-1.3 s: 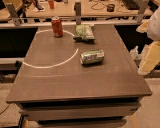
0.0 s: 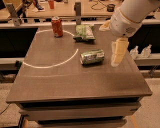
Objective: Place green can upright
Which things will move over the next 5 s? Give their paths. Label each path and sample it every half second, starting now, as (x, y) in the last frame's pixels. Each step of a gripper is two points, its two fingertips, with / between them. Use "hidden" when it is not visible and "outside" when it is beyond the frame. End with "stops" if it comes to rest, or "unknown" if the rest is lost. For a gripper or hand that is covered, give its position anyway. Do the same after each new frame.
green can: (92, 57) (92, 57) (92, 57) (92, 57) (92, 57) (92, 57) (92, 57) (92, 56) (93, 51) (94, 46) (95, 43)
robot gripper: (114, 65)/(100, 29) (109, 65)/(95, 31) (104, 65)/(90, 33) (99, 66)/(86, 35) (97, 67)/(84, 39) (96, 66)/(87, 44) (96, 64)/(89, 48) (95, 63)/(90, 51) (95, 58)/(91, 46) (94, 53)/(92, 42) (93, 50)/(93, 39)

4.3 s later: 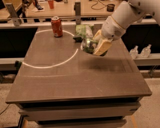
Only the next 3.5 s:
green can: (94, 48) (95, 44) (95, 40) (96, 44) (96, 45) (97, 47) (100, 51) (102, 54)
robot gripper: (94, 54)/(92, 42) (94, 51)/(92, 40) (93, 48)/(93, 38) (94, 50)/(95, 41) (94, 52)/(95, 42) (94, 53)/(95, 44) (96, 57)/(98, 48) (99, 61)/(100, 51)

